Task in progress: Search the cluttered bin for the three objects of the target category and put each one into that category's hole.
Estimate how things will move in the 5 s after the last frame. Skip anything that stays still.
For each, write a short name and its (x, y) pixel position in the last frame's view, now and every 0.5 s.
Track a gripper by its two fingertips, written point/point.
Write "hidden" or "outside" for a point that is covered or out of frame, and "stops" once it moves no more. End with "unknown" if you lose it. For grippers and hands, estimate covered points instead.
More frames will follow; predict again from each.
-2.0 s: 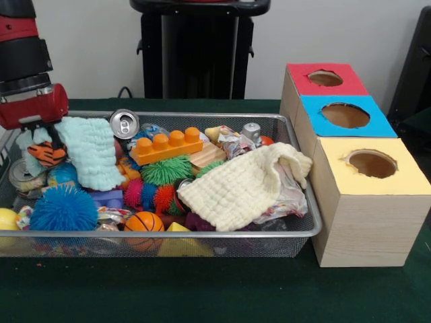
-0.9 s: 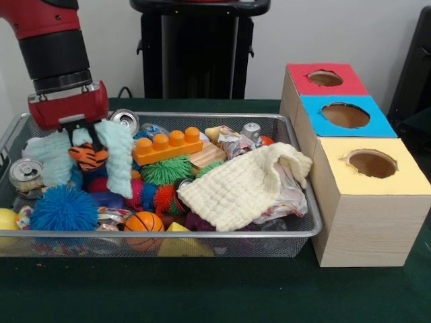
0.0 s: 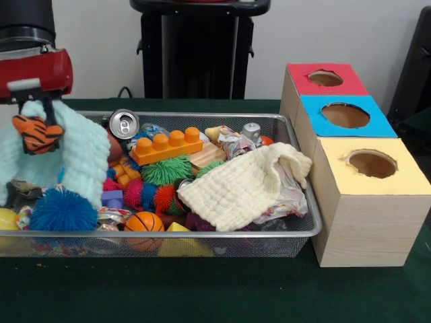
orange plush tiger: (38, 134) (45, 137) (77, 141) (93, 134) (87, 132) (84, 131) (84, 131) (83, 131) (86, 137) stops
light blue cloth: (55, 153) (58, 154) (76, 152) (85, 146) (83, 145) (82, 145) (81, 145) (80, 145) (88, 157) stops
gripper: (30, 147)/(25, 147) (54, 156)/(49, 156) (88, 152)/(84, 152) (87, 145)/(84, 145) (85, 144)/(82, 145) (83, 144)/(79, 144) (82, 144)/(78, 144) (82, 144)/(78, 144) (93, 142)/(66, 146) (93, 142)/(65, 145) (88, 141)/(67, 143)

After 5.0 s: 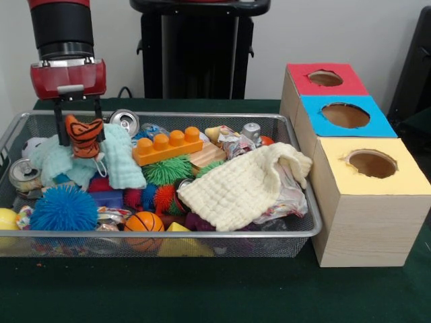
orange plush tiger: (84, 136) (83, 136) (84, 133) (85, 110) (98, 104) (149, 93) (200, 74) (252, 53) (301, 39) (338, 39) (334, 51)
light blue cloth: (88, 157) (89, 157) (89, 157) (90, 172) stops
gripper: (88, 141)/(67, 143) (77, 141)/(76, 141) (78, 135)/(78, 135) (78, 108)/(78, 108) (99, 106)/(98, 106) (152, 95)/(152, 95) (204, 74)/(204, 74) (260, 51)/(260, 51) (310, 38)/(310, 38) (343, 41)/(343, 41) (330, 58)/(330, 58)

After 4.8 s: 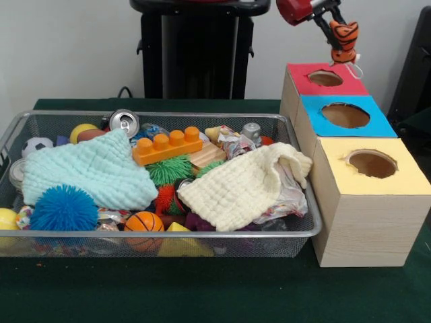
orange plush tiger: (344, 43) (318, 63) (312, 68) (312, 69) (313, 69) (318, 69) (323, 68) stops
gripper: (343, 46)/(343, 47) (318, 66)/(318, 66) (310, 73)/(310, 73) (311, 74)/(311, 74) (312, 74)/(311, 74) (317, 73)/(317, 73) (323, 71)/(323, 72) stops

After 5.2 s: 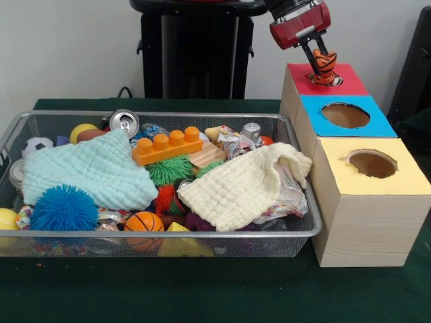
gripper: (323, 72)/(323, 73) (324, 73)/(323, 73) (322, 74)/(322, 74) (324, 73)/(318, 76) (330, 70)/(309, 79) (325, 69)/(304, 78) (322, 60)/(301, 67) (326, 50)/(304, 58) (322, 43)/(299, 51) (310, 42)/(287, 49) (302, 54)/(276, 60)

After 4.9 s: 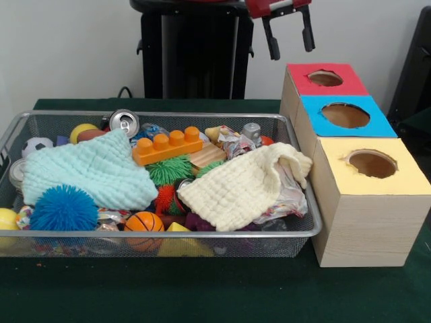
pale yellow cloth: (242, 184) (242, 184) (242, 184) (242, 184) (242, 184) (242, 184) (242, 183) (243, 180) (246, 161) (249, 145) (250, 138)
purple spiky toy: (217, 227) (217, 227) (217, 227) (217, 227) (217, 227) (217, 227) (216, 230) (214, 225) (215, 205) (217, 213) (218, 219)
green spiky toy with eyes: (220, 180) (220, 180) (220, 180) (220, 180) (220, 180) (220, 180) hidden hidden hidden (226, 170) (226, 169)
crumpled patterned wrapper: (279, 195) (279, 195) (279, 195) (279, 195) (279, 195) (278, 195) (269, 197) (266, 194) (265, 175) (259, 151) (253, 140)
gripper: (303, 52)/(278, 58) (294, 64)/(265, 70) (290, 90)/(259, 97) (286, 131)/(255, 138) (279, 165)/(249, 171) (257, 192)/(228, 196) (232, 216)/(207, 219) (227, 219)/(202, 222) (230, 182)/(207, 183) (231, 153)/(208, 154) (229, 142)/(207, 143)

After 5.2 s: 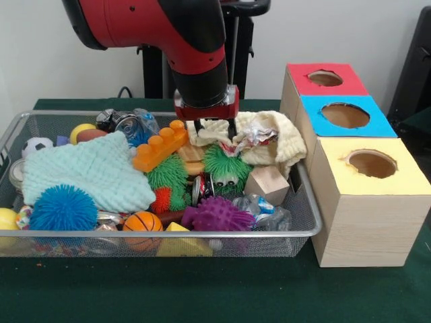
pale yellow cloth: (249, 137) (241, 145) (238, 150) (237, 152) (234, 153) (186, 151) (134, 147) (112, 160) (117, 160) (119, 150) (114, 147)
orange building block: (160, 146) (155, 151) (151, 152) (153, 153) (152, 150) (152, 150) (155, 148) stops
green spiky toy with eyes: (226, 169) (224, 176) (224, 180) (224, 180) (224, 180) (226, 179) (229, 176) stops
crumpled patterned wrapper: (251, 138) (234, 152) (236, 166) (234, 172) (234, 175) (201, 186) (160, 200) (153, 204) (152, 204) (150, 203) (145, 203)
gripper: (225, 143)/(203, 144) (209, 160)/(186, 162) (202, 169)/(180, 170) (187, 170)/(187, 170) (177, 162)/(177, 162) (111, 130)/(111, 130) (58, 101)/(58, 101) (57, 95)/(57, 95) (76, 99)/(76, 99) (85, 88)/(85, 88) (78, 83)/(76, 82)

